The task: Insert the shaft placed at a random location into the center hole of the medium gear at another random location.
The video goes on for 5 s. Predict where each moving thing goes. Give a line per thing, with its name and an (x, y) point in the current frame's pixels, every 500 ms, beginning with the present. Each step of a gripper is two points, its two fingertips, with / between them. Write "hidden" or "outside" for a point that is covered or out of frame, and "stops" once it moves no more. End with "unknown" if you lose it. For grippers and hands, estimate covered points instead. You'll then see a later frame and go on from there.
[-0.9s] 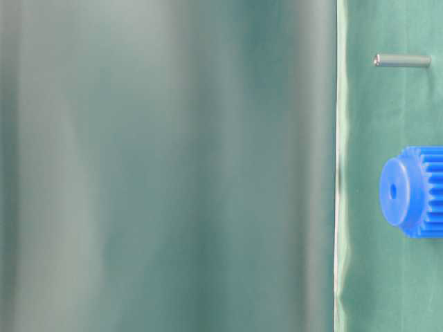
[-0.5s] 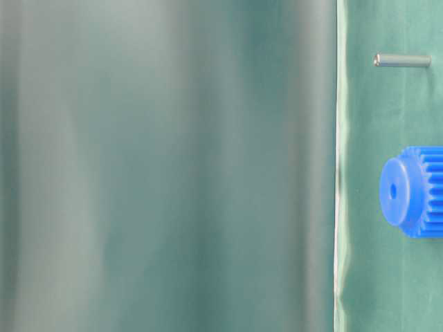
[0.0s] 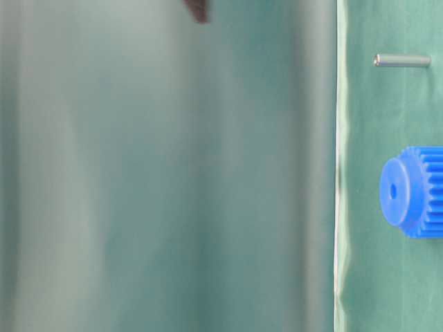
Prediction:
metal shaft: (402, 60) (402, 60) (402, 60) (397, 61) (391, 62) (355, 70) (325, 84) (328, 153) (328, 187) (341, 192) (363, 197)
black robot gripper: (204, 21)/(199, 20) (329, 52)/(314, 52) (391, 74)/(371, 71) (384, 73)/(371, 71) (375, 72)/(370, 70) (340, 79)/(336, 77) (312, 94)/(308, 91) (313, 163)/(309, 160) (313, 198)/(310, 194) (325, 204)/(322, 199) (348, 211)/(345, 206)

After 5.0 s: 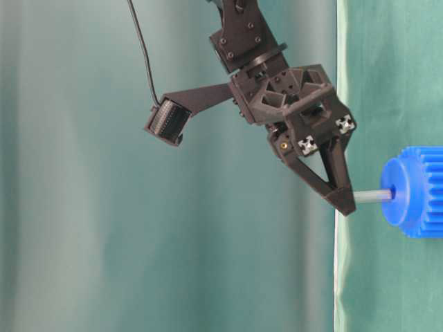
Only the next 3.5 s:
metal shaft: (364, 197) (342, 191) (348, 189) (373, 190) (392, 191) (406, 192) stops
black robot gripper: (349, 211)/(345, 206) (326, 205)/(323, 201) (332, 203)/(329, 199) (357, 204)/(353, 200) (375, 204)/(372, 200) (382, 206)/(376, 200) (367, 208)/(356, 199) (352, 210)/(337, 198)

